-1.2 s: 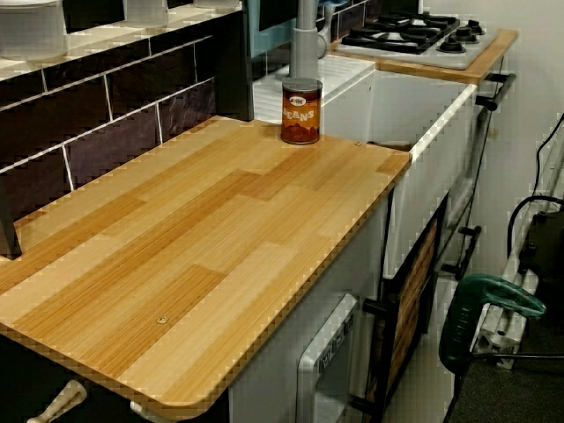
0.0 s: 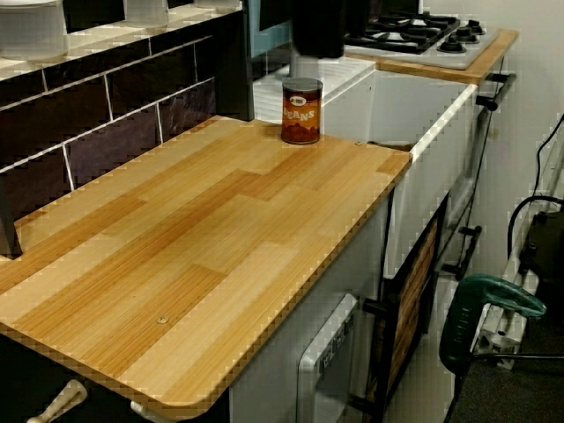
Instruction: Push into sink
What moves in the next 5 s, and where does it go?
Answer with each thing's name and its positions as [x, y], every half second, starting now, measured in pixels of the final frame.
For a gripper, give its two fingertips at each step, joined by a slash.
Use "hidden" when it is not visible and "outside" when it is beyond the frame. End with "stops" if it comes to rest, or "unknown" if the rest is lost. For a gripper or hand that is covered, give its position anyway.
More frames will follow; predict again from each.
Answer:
black robot gripper: [319, 56]/[350, 34] [218, 81]/[255, 61] [208, 94]/[240, 78] [219, 105]/[244, 92] [226, 124]/[250, 111] [237, 131]/[261, 119] [251, 130]/[273, 119] [258, 131]/[281, 121] [241, 138]/[265, 127] [252, 135]/[276, 123] [277, 128]/[300, 115]

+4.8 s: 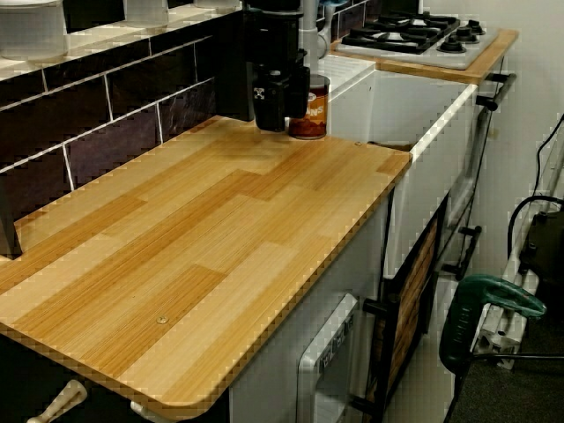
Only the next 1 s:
black robot gripper: [271, 130]/[293, 117] [287, 126]/[310, 113] [304, 121]/[326, 108]

